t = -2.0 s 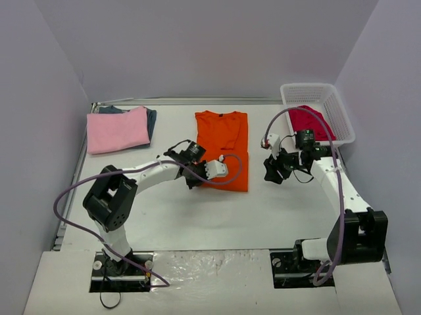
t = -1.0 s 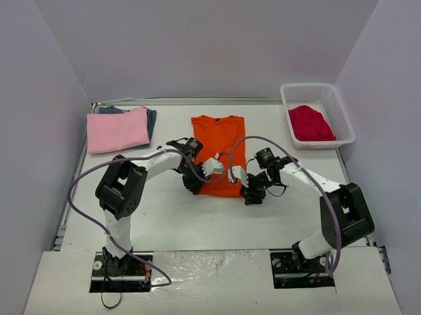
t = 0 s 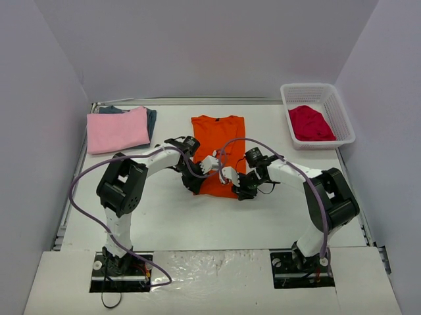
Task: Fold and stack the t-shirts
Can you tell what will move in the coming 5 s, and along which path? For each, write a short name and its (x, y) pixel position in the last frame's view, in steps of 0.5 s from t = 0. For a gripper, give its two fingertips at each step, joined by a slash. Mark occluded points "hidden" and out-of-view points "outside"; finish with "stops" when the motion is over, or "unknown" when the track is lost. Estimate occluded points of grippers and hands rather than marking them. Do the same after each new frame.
orange t-shirt: (219, 156) (219, 156) (218, 166) (220, 176) (219, 178) (218, 177) (218, 171) (215, 164) (212, 161) (209, 158) (209, 156)
robot's left gripper: (198, 193)/(199, 194) (198, 193)/(198, 194) (194, 201)/(194, 202) (197, 202)/(196, 204) (190, 194)/(190, 196) (189, 179)/(189, 180) (193, 158)/(193, 160) (189, 150)/(189, 151) (185, 155)/(185, 156) (182, 155)/(182, 156) (181, 156)/(182, 159)
robot's right gripper: (239, 199)/(239, 196) (239, 196)/(239, 195) (245, 197)/(245, 195) (251, 191)/(251, 190) (248, 186)/(248, 184) (245, 168)/(245, 167) (244, 151)/(244, 149) (236, 139)/(236, 138) (227, 132)/(227, 131) (220, 136)/(220, 135) (218, 133)/(219, 130)

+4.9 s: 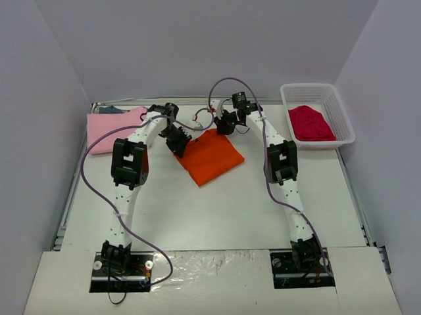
orange t-shirt: (209, 157) (208, 155) (208, 155) (208, 155) (208, 155) (208, 155) (206, 154) (202, 152) stops
robot's left gripper: (181, 157)/(182, 158) (177, 149)/(183, 155) (147, 138)/(161, 137) (144, 144)/(160, 141) (143, 147)/(160, 143) (143, 150)/(159, 146) (148, 152)/(161, 142) (167, 158)/(176, 143) (181, 160)/(189, 145) (191, 153)/(192, 151) (189, 150)/(190, 149)
robot's right gripper: (217, 134)/(218, 132) (220, 128)/(224, 121) (207, 144)/(211, 134) (198, 187)/(199, 178) (199, 189)/(199, 181) (194, 182)/(195, 178) (193, 175)/(193, 174) (183, 159)/(183, 157) (183, 161)/(183, 160) (184, 166)/(184, 159) (242, 164)/(250, 140)

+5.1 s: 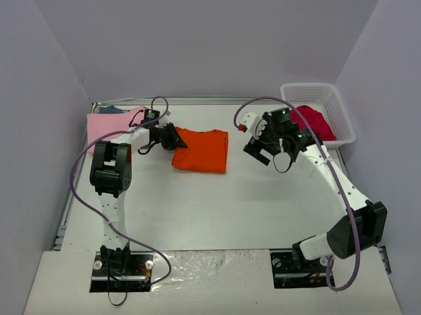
orange t-shirt: (201, 150) (186, 139) (174, 134) (166, 127) (159, 119) (149, 110) (141, 105) (143, 107) (150, 107) (139, 116) (135, 125)
robot's left gripper: (186, 148)/(188, 147) (167, 126)/(169, 126) (158, 122)/(160, 122) (156, 113)/(158, 114) (155, 105)/(157, 106) (145, 92)/(147, 93) (126, 95)/(128, 95) (138, 97)/(140, 98) (141, 90)/(144, 90) (127, 113)/(129, 113) (122, 116)/(124, 115)
robot's right gripper: (256, 157)/(269, 134) (247, 181)/(257, 164) (245, 183)/(254, 167) (242, 189)/(251, 173) stops

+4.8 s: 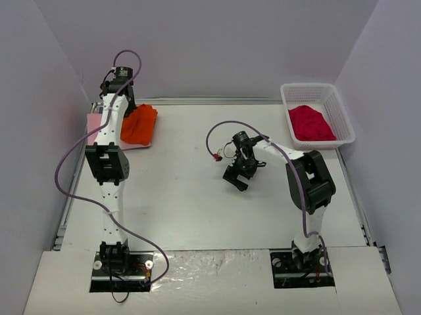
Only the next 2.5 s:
orange t-shirt: (136, 125) (132, 126) (128, 127) (125, 129) (122, 131) (122, 131)
robot's left gripper: (125, 114)/(127, 114) (114, 119)/(116, 118) (111, 120)/(114, 119) (99, 122)/(107, 121) (89, 110)/(98, 110) (137, 125)/(153, 134)

